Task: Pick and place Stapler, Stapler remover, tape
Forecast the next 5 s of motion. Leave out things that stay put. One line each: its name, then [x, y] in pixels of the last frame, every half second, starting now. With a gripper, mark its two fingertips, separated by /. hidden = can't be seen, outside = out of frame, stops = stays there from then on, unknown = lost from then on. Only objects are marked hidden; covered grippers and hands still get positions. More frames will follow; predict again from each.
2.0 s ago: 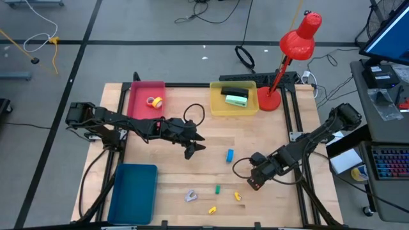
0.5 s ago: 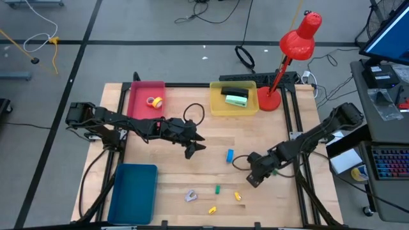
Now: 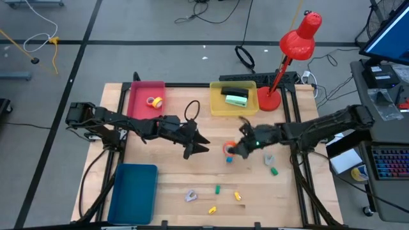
orange tape roll: [230, 149] [218, 141] [217, 141] [213, 142] [199, 134] [183, 122] hidden hidden [155, 113] stops
robot's left gripper: [210, 143]/[210, 150] [212, 139]/[211, 146] [212, 136]/[212, 142] [211, 139]/[211, 145] [210, 143]/[210, 146] [201, 138]/[202, 140] [150, 110]/[154, 111] [149, 107]/[153, 107] [153, 113]/[157, 114] [151, 112]/[157, 114] [147, 110]/[158, 113]
robot's right gripper: [227, 151]/[228, 150] [215, 143]/[215, 142] [214, 143]/[214, 142] [208, 144]/[208, 143] [209, 146]/[209, 144] [210, 147]/[211, 143] [210, 147]/[211, 143] [210, 147]/[211, 143] [210, 147]/[211, 143] [210, 143]/[210, 140] [209, 142]/[210, 138]

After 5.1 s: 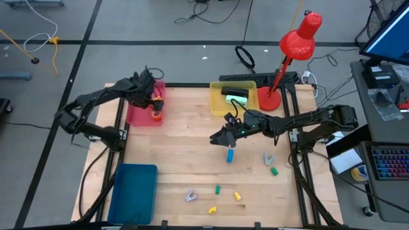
robot's left gripper: [148, 108]/[159, 110] [160, 98]/[169, 103] [169, 107]/[176, 113] [171, 113]/[179, 120] [173, 115]/[181, 121] stops
robot's right gripper: [209, 142]/[210, 138] [210, 144]/[210, 139] [217, 154]/[213, 146] [234, 151]/[232, 138] [238, 153]/[236, 140] [241, 155]/[238, 143] [237, 157]/[235, 144] [233, 158]/[230, 146] [231, 156]/[228, 144] stops

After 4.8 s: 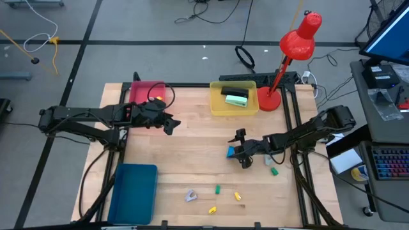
blue tape roll: [231, 152] [227, 153] [222, 153] [221, 152] [221, 152] [221, 152] [222, 152] [208, 130] [204, 121] stops
robot's left gripper: [174, 116]/[181, 121] [174, 116]/[181, 121] [174, 115]/[182, 121] [174, 115]/[182, 122] [174, 115]/[181, 122] [174, 115]/[181, 122] [175, 116]/[182, 122] [181, 121]/[187, 126] [196, 123]/[198, 130] [205, 126]/[206, 132] [206, 124]/[206, 126]
robot's right gripper: [230, 154]/[228, 142] [228, 152]/[227, 144] [225, 145]/[225, 144] [222, 151]/[221, 146] [222, 150]/[221, 142] [221, 150]/[220, 142] [220, 148]/[220, 147] [206, 125]/[206, 124] [203, 116]/[203, 115] stops

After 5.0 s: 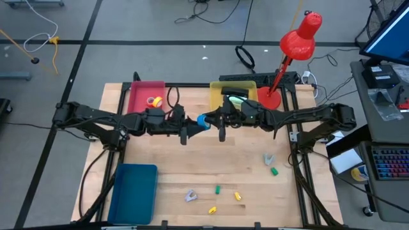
blue tape roll: [204, 122] [203, 124] [190, 128] hidden [141, 107] [142, 110] stops
robot's left gripper: [206, 124]/[206, 126] [206, 126]/[206, 127] [195, 130]/[195, 131] [145, 112]/[147, 112] [146, 108]/[147, 108] [145, 111]/[147, 112] [143, 111]/[150, 112] [143, 101]/[152, 101] [155, 91]/[162, 92] [165, 94]/[171, 99] [165, 94]/[171, 99]
robot's right gripper: [202, 118]/[202, 117] [202, 119]/[202, 118] [206, 129]/[208, 120] [209, 124]/[211, 115] [210, 123]/[212, 114] [210, 123]/[212, 114] [210, 124]/[212, 115] [237, 135]/[240, 128] [266, 141]/[273, 136] [276, 150]/[284, 146] [275, 153]/[283, 150]

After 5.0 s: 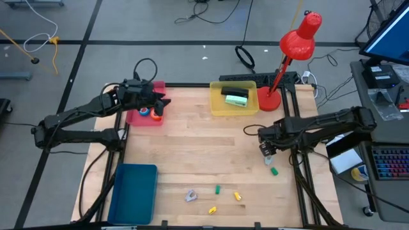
small green stapler: [274, 171] [274, 171] [274, 171] hidden hidden hidden [258, 168] [240, 133] hidden hidden hidden
robot's left gripper: [165, 94]/[171, 99] [165, 94]/[171, 100] [166, 94]/[171, 100] [166, 94]/[171, 100] [166, 94]/[171, 100] [166, 94]/[171, 100] [166, 94]/[171, 100] [169, 98]/[173, 105] [167, 107]/[168, 115] [160, 111]/[160, 119] [160, 111]/[160, 119]
robot's right gripper: [275, 153]/[283, 150] [274, 160]/[282, 157] [276, 168]/[283, 164] [272, 173]/[279, 169] [272, 173]/[279, 170] [276, 176]/[277, 175] [252, 169]/[253, 169] [238, 133]/[238, 132] [231, 116]/[232, 114] [223, 98]/[225, 97] [221, 104]/[223, 103]

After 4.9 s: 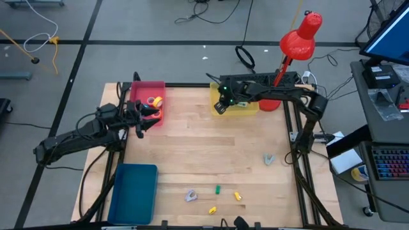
robot's right gripper: [220, 102]/[222, 101] [221, 105]/[224, 103] [217, 113]/[219, 109] [230, 151]/[229, 146] [246, 179]/[243, 173] [243, 176]/[240, 171] [246, 193]/[246, 190] [240, 204]/[242, 201] [236, 200]/[239, 198] [231, 197]/[233, 194] [236, 200]/[240, 197]

